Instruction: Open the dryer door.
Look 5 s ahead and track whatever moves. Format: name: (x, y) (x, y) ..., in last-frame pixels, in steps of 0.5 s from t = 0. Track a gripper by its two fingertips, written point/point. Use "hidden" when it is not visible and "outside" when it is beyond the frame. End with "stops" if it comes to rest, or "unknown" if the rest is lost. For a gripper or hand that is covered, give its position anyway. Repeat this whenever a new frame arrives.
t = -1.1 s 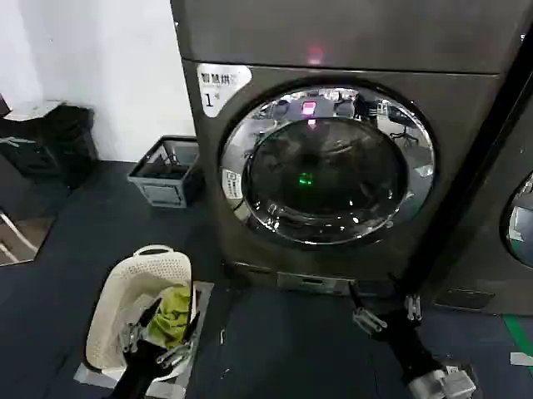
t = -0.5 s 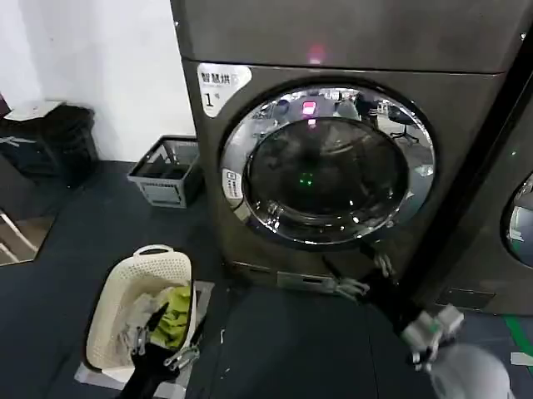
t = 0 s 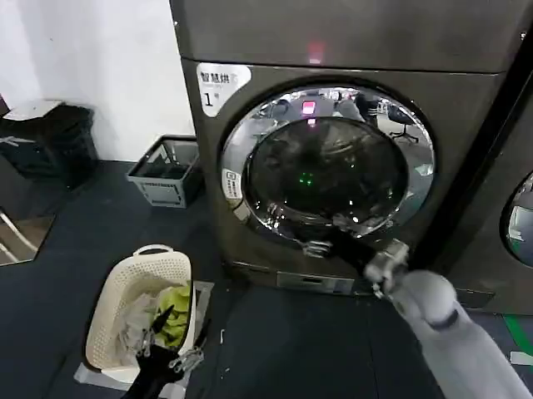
round chrome-rimmed dryer door: (328, 166) (328, 166) (328, 166) (327, 170) (326, 180) (333, 205) (341, 223) (353, 234) (410, 271) (468, 275) (496, 265)
left gripper: (173, 305)/(210, 319) (173, 305)/(210, 319) (169, 303)/(206, 315) (156, 290)/(193, 300) (143, 268)/(174, 278) (168, 240)/(193, 254) (225, 229)/(243, 249) (293, 231)/(305, 260) (351, 246)/(365, 282) (405, 249)/(420, 290) (450, 245)/(464, 283)
right gripper: (285, 234)/(318, 209) (248, 217)/(275, 194) (228, 209)/(251, 188) (223, 224)/(245, 198) (228, 257)/(246, 219) (255, 318)/(267, 273) (344, 319)/(361, 280) (454, 284)/(491, 265) outside outside outside

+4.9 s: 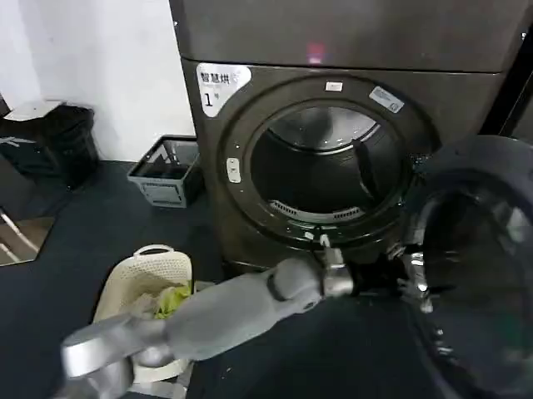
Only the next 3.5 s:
round chrome-rimmed dryer door: (491, 271) (516, 239) stops
left gripper: (447, 249)/(456, 288) (463, 229)/(492, 266) (408, 220)/(433, 259) (331, 250)/(353, 292) (244, 248)/(254, 283) (165, 268)/(165, 303) (137, 278)/(133, 313) (109, 288)/(102, 323)

